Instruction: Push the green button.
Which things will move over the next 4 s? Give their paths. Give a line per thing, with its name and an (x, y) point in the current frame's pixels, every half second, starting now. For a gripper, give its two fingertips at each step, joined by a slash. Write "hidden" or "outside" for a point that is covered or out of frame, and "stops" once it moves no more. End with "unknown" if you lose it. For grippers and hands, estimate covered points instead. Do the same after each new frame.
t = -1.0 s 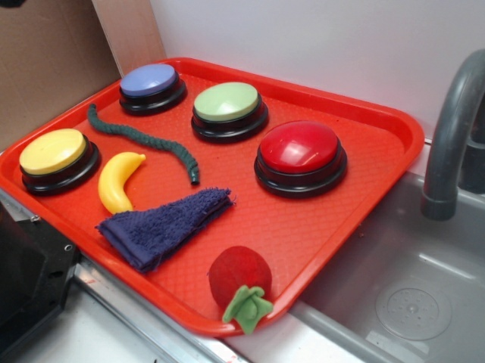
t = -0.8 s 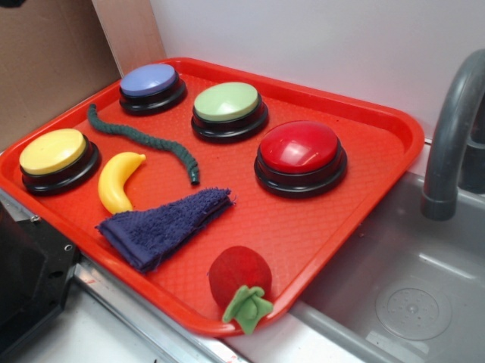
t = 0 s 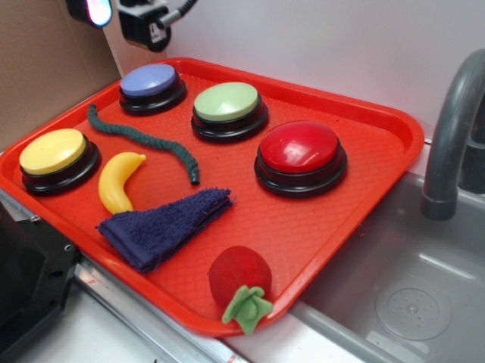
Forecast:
robot's right gripper: (105, 22)/(151, 40) (152, 29)/(196, 49) (198, 64)/(236, 80) (221, 82)/(258, 100) (226, 80)/(262, 98) (212, 55)/(251, 74) (198, 41)/(240, 58) (186, 29)/(230, 45) (174, 9)/(220, 23)

